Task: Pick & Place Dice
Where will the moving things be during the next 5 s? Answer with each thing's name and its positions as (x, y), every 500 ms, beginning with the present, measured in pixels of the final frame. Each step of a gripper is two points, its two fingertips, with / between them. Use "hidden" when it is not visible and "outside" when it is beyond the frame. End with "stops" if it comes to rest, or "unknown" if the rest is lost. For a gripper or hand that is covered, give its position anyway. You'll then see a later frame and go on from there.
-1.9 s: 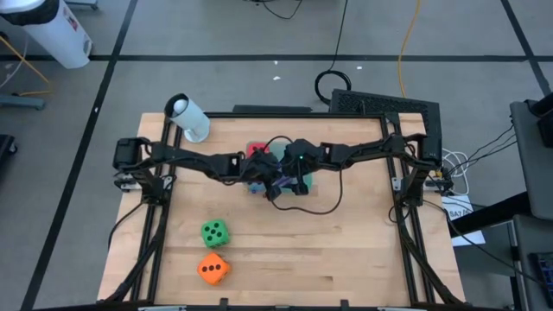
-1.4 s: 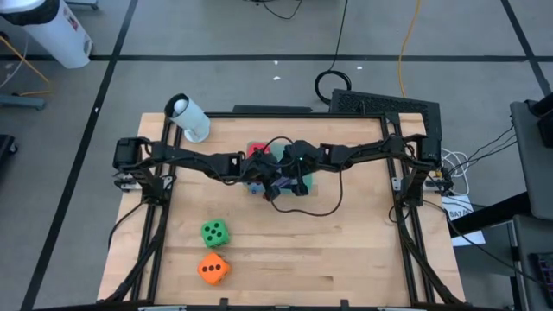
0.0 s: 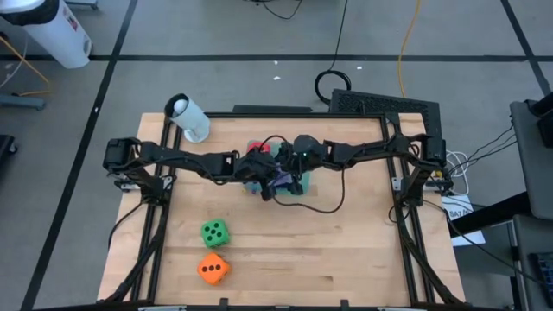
robot's left gripper: (279, 172)/(279, 173) (275, 170)/(275, 171) (237, 167)/(237, 167) (239, 173)/(239, 173) (245, 180)/(245, 180) (245, 179)/(245, 179) (245, 179)/(245, 179) (245, 180)/(245, 180) (245, 180)/(245, 180) (240, 175)/(241, 176) (234, 177)/(234, 177)
robot's right gripper: (272, 186)/(268, 164) (274, 175)/(274, 152) (288, 173)/(290, 159) (293, 168)/(293, 168) (292, 169)/(292, 169) (288, 179)/(288, 179) (287, 180)/(287, 180) (286, 177)/(286, 177) (288, 175)/(288, 175) (289, 175)/(289, 175) (296, 169)/(296, 169)

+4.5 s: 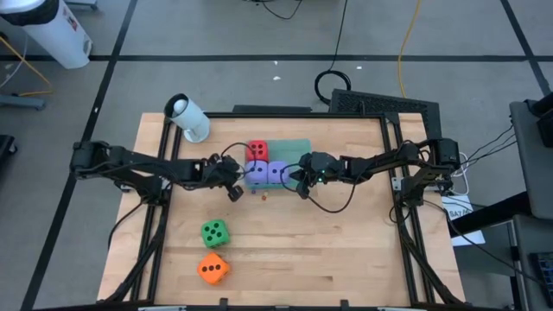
robot's left gripper: (240, 175)/(241, 176) (234, 177)/(234, 177) (232, 192)/(232, 192) (232, 193)/(232, 193) (218, 186)/(218, 186) (218, 188)/(218, 188) (218, 189)/(218, 190) (220, 189)/(220, 190) (220, 201)/(220, 202) (218, 227)/(218, 227) (203, 248)/(204, 248)
robot's right gripper: (289, 175)/(289, 175) (296, 169)/(296, 169) (327, 167)/(327, 167) (331, 172)/(331, 172) (331, 172)/(331, 172) (331, 169)/(331, 169) (330, 170)/(330, 170) (330, 170)/(330, 170) (330, 170)/(330, 170) (330, 171)/(330, 171) (330, 167)/(330, 167)

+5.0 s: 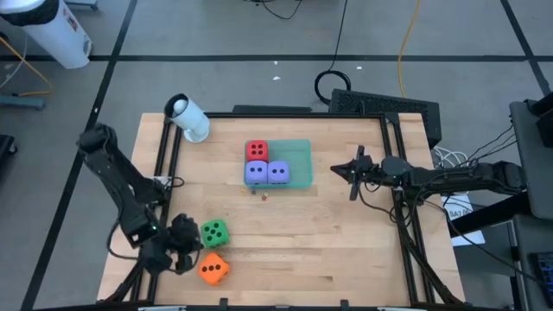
green die: (215, 233) (222, 226) (228, 220) (229, 220) (244, 224) (269, 228) (278, 229) (280, 229) (289, 222) (293, 217) (298, 212)
robot's left gripper: (203, 248)/(204, 248) (214, 239)/(214, 239) (227, 237)/(227, 238) (205, 216)/(205, 216) (227, 219)/(227, 220) (257, 229)/(257, 229) (271, 223)/(271, 224) (264, 240)/(264, 240) (281, 235)/(281, 235) (288, 224)/(288, 224) (266, 207)/(266, 207)

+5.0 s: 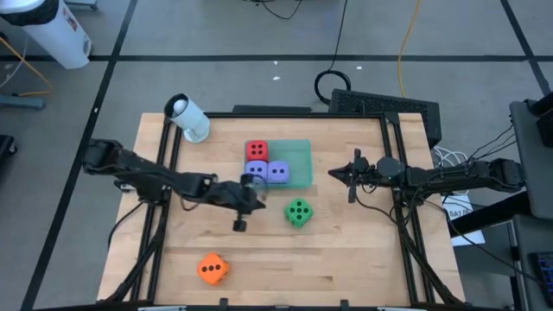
robot's left gripper: (266, 207)/(266, 207) (250, 205)/(250, 205) (248, 209)/(248, 210) (247, 213)/(247, 214) stops
robot's right gripper: (328, 171)/(328, 171) (312, 187)/(312, 186) (297, 211)/(293, 193) (300, 231)/(289, 208) (303, 223)/(291, 202) (301, 224)/(288, 205) (303, 230)/(292, 210) (293, 225)/(288, 202) (296, 228)/(287, 205) (296, 221)/(287, 199) (300, 223)/(291, 202)

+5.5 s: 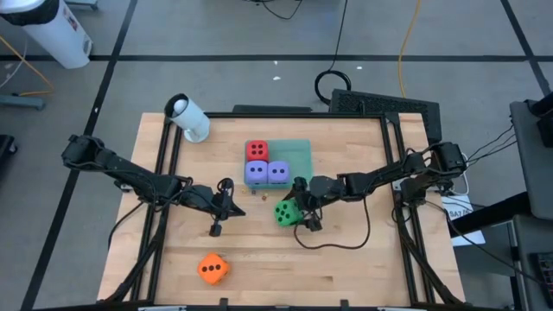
green die: (288, 213) (272, 205) (256, 211) (253, 213) (258, 205) (261, 203) (262, 203) (271, 208) (274, 211) (279, 214) (285, 217)
robot's left gripper: (245, 214)/(245, 215) (245, 214)/(245, 215) (245, 214)/(245, 215) (236, 209)/(236, 210) (242, 210)/(242, 210) (259, 215)/(259, 215) (248, 201)/(248, 201) (258, 205)/(258, 206) (260, 207)/(260, 208) (266, 205)/(266, 205) (278, 210)/(278, 211)
robot's right gripper: (289, 224)/(282, 201) (273, 202)/(270, 178) (272, 189)/(270, 166) (280, 211)/(275, 188) (284, 215)/(278, 192) (282, 208)/(279, 185) (283, 210)/(280, 187) (282, 210)/(280, 187) (286, 221)/(276, 198) (285, 224)/(275, 201) (291, 224)/(280, 202)

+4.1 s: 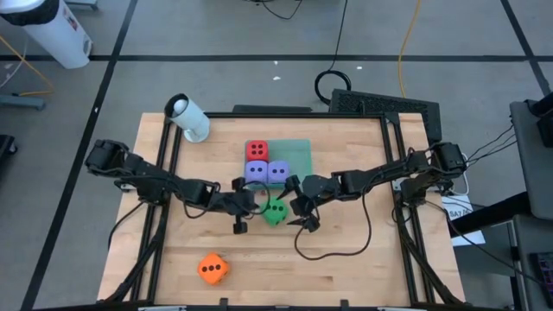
green die: (274, 211) (280, 214) (286, 218) (290, 220) (290, 220) (289, 219) (288, 219) stops
robot's left gripper: (259, 207)/(259, 207) (269, 208)/(269, 208) (279, 211)/(279, 211) (279, 208)/(279, 208) stops
robot's right gripper: (286, 223)/(276, 200) (286, 223)/(276, 201) (292, 225)/(280, 204) (287, 222)/(279, 198) (291, 231)/(282, 208) (293, 231)/(285, 209) (287, 230)/(280, 207) (287, 233)/(280, 209) (289, 230)/(282, 207) (290, 232)/(284, 210) (283, 232)/(277, 210)

